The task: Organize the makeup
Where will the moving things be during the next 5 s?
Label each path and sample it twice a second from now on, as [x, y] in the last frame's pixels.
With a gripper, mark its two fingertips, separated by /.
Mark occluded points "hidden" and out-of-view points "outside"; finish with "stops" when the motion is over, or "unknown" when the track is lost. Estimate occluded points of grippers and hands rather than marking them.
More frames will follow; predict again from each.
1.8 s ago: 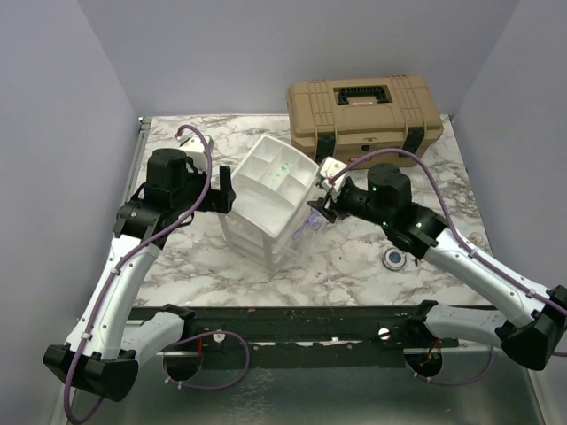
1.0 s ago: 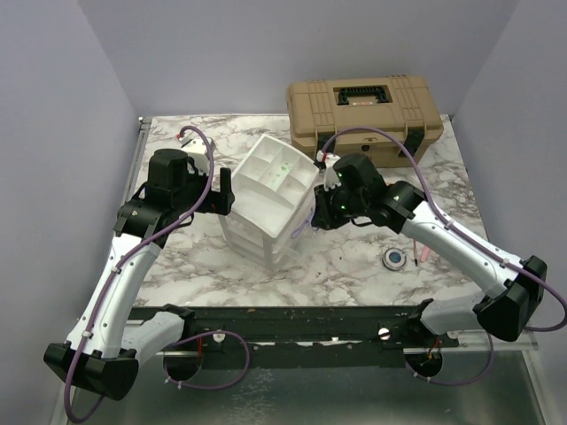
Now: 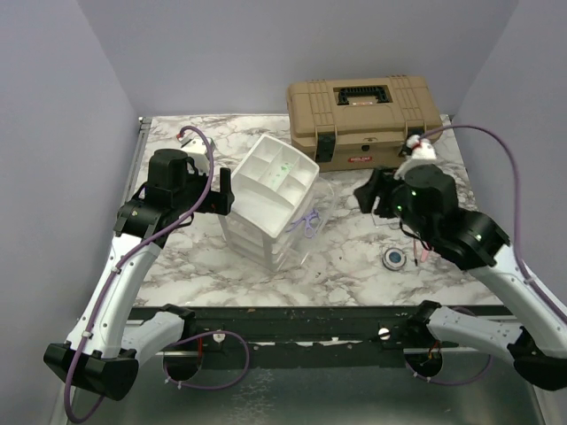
thin makeup brush: [415, 252] [415, 252] [415, 252] [415, 252] [411, 251] [404, 248] [398, 243] [398, 237] [388, 227] [360, 215] [327, 211]
round blue and silver compact: [394, 259] [394, 259] [394, 259] [394, 259] [394, 259] [386, 257] [382, 257] stops
robot's right gripper: [356, 189]/[377, 190] [408, 220]/[427, 229] [411, 238]/[428, 248] [411, 239]/[424, 247] [409, 242]/[417, 247] [409, 240]/[409, 241] [403, 237]/[403, 237] [403, 229]/[403, 229] [398, 219]/[398, 219] [373, 198]/[373, 198] [328, 197]/[328, 197]

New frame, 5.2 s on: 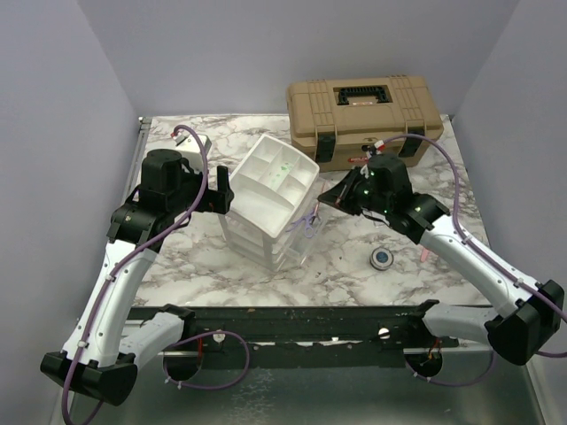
thin makeup brush: [316, 212] [312, 215] [308, 221] [303, 229] [302, 230] stops
pink makeup tube: [426, 251] [426, 251] [426, 251] [426, 251] [426, 251] [426, 251] [426, 251] [426, 251] [421, 249] [406, 244] [393, 242]
robot's right gripper: [321, 197]/[321, 197] [317, 200]/[317, 200] [315, 200]/[317, 202] [319, 194]/[327, 198] [379, 203]/[390, 208] [409, 232]/[421, 239] [418, 235]/[429, 242] [420, 239]/[431, 247] [419, 247]/[430, 256] [411, 244]/[416, 247] [380, 237]/[386, 239]

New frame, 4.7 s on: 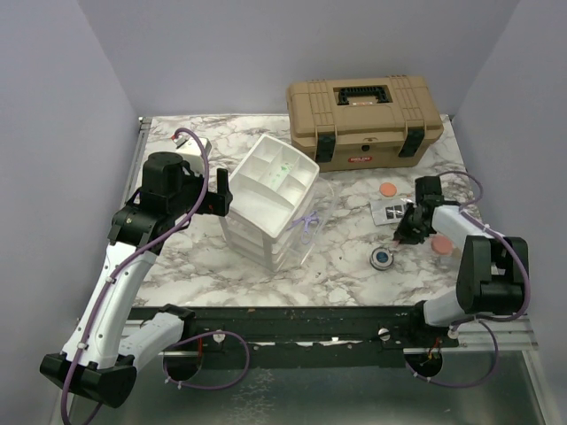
pink makeup tube: [398, 243] [390, 241] [381, 239] [376, 237] [370, 236] [366, 239] [361, 241] [358, 242] [356, 245] [354, 245] hidden
robot's left gripper: [199, 189]/[232, 196] [199, 190]/[232, 195] [192, 191]/[226, 190] [185, 186]/[219, 178] [183, 175]/[217, 166] [190, 172]/[223, 164] [190, 175]/[223, 167] [187, 175]/[221, 167] [192, 177]/[225, 171] [197, 174]/[230, 169] [196, 172]/[230, 167]
robot's right gripper: [395, 239]/[400, 241] [377, 236]/[386, 239] [378, 237]/[385, 239] [378, 237]/[381, 238] [369, 238]/[371, 239] [363, 241]/[365, 241] [355, 241]/[363, 243] [359, 244]/[363, 244] [357, 246]/[359, 247] [350, 244]/[358, 246] [348, 249]/[358, 251]

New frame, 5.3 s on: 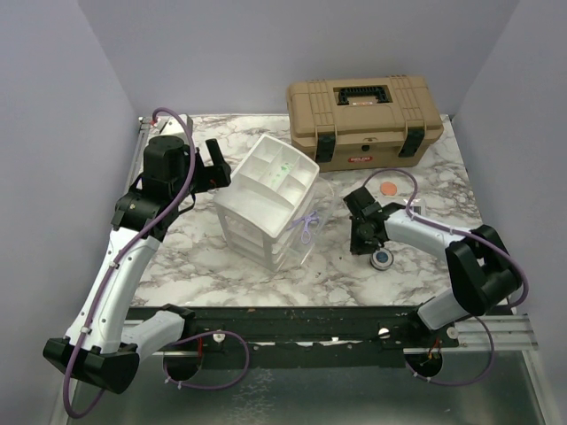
pink makeup tube: hidden [356, 226] [355, 204] [330, 196] [320, 196] [315, 197] hidden hidden hidden hidden hidden
robot's left gripper: [195, 172]/[229, 167] [193, 168]/[227, 163] [195, 166]/[229, 160] [203, 166]/[235, 162] [206, 168]/[238, 165] [207, 169]/[239, 165] [208, 169]/[240, 166] [212, 171]/[244, 169] [222, 178]/[252, 180] [226, 180]/[254, 182] [229, 181]/[257, 184]
robot's right gripper: [354, 252]/[359, 252] [358, 244]/[360, 244] [356, 219]/[358, 219] [328, 210]/[329, 210] [319, 210]/[320, 210] [313, 211]/[317, 212] [312, 212]/[316, 213] [324, 205]/[334, 209] [324, 215]/[336, 223] [317, 216]/[325, 225] [310, 213]/[316, 223]

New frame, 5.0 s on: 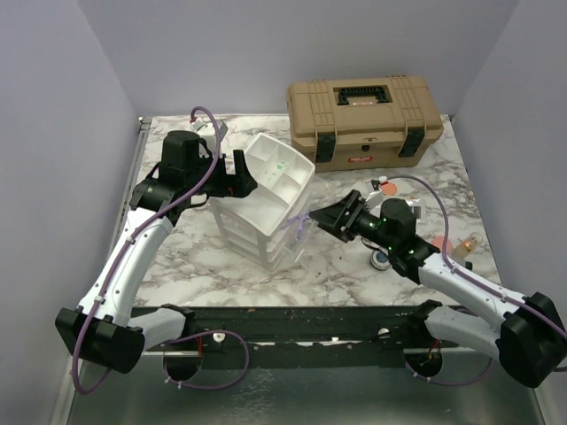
clear plastic drawer: [300, 220] [294, 217] [290, 215] [285, 213] stops
robot's right gripper: [311, 213]/[317, 223] [306, 212]/[309, 223] [296, 203]/[298, 215] [297, 203]/[296, 216] [294, 198]/[293, 211] [297, 200]/[297, 213] [299, 206]/[299, 219] [304, 198]/[305, 210] [298, 193]/[301, 205] [311, 212]/[316, 227] [306, 210]/[306, 225]

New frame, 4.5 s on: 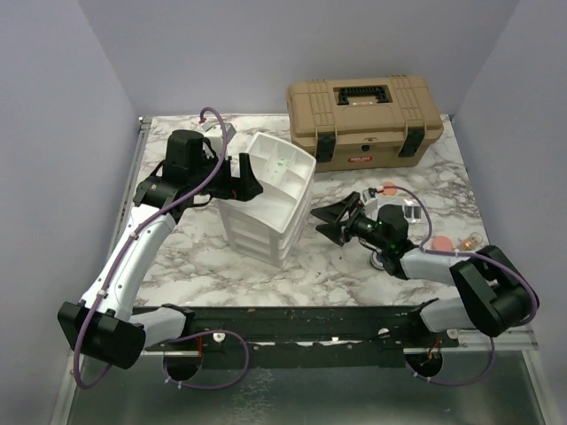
robot's left gripper: [237, 184]/[263, 188] [237, 185]/[263, 189] [238, 185]/[264, 188] [232, 180]/[260, 184] [209, 165]/[242, 164] [227, 172]/[256, 172] [234, 175]/[261, 176] [235, 184]/[252, 184] [239, 180]/[247, 180] stops
robot's right gripper: [312, 212]/[316, 227] [306, 210]/[306, 225] [305, 207]/[304, 222] [306, 210]/[306, 225] [310, 214]/[309, 221] [306, 214]/[307, 216] [304, 214]/[304, 224] [305, 210]/[305, 222] [305, 206]/[303, 217] [302, 198]/[300, 209] [302, 204]/[300, 216]

